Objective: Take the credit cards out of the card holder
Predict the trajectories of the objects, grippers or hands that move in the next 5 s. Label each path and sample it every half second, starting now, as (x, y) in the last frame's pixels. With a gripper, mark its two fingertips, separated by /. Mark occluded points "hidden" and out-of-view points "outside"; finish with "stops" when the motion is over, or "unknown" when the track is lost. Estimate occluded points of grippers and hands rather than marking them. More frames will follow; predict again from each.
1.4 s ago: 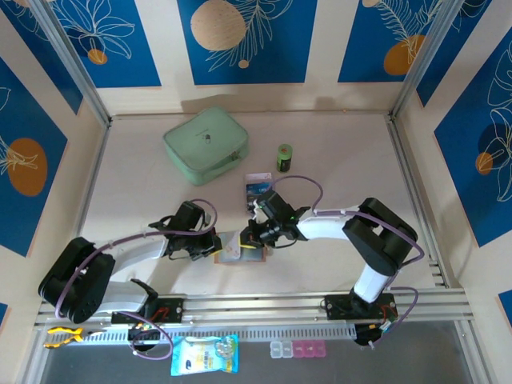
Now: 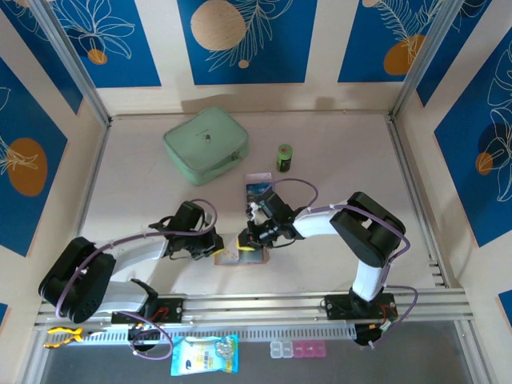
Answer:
pale pink credit card: (230, 249) (231, 249) (232, 248) (233, 248) (236, 248) (239, 248) (239, 248) (243, 248) (246, 248) stops
robot's right gripper: (238, 246)/(239, 246) (239, 246)/(239, 246) (241, 244)/(241, 244) (240, 243)/(242, 244) (243, 244)/(243, 245) (248, 246)/(248, 246) (247, 245)/(247, 245) (252, 246)/(252, 246) (256, 243)/(256, 243) (250, 245)/(251, 246) (251, 246)/(251, 246)

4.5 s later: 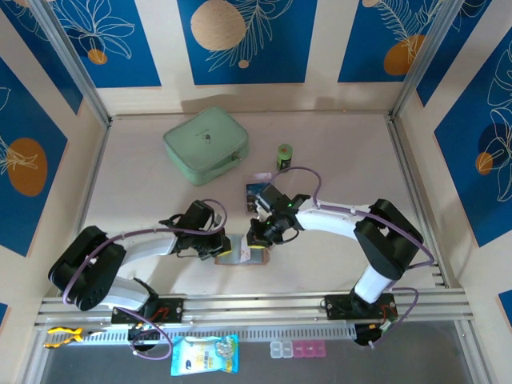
pale pink credit card: (247, 248) (247, 248) (254, 234) (260, 213) (262, 186) (260, 174) (259, 178) stops
robot's left gripper: (230, 250)/(231, 250) (230, 250)/(230, 250) (224, 249)/(226, 248) (218, 248)/(227, 244) (213, 248)/(227, 242) (213, 247)/(225, 241) (210, 247)/(223, 241) (188, 229)/(213, 221) (156, 202)/(185, 200) (144, 193)/(173, 193) (148, 184)/(176, 184)
robot's right gripper: (250, 245)/(252, 245) (251, 246)/(251, 246) (254, 232)/(255, 232) (267, 214)/(267, 214) (269, 183)/(269, 183) (267, 169)/(267, 169) (266, 173)/(266, 168) (270, 184)/(278, 161) (306, 192)/(330, 179) (323, 184)/(349, 182) (323, 181)/(348, 180)

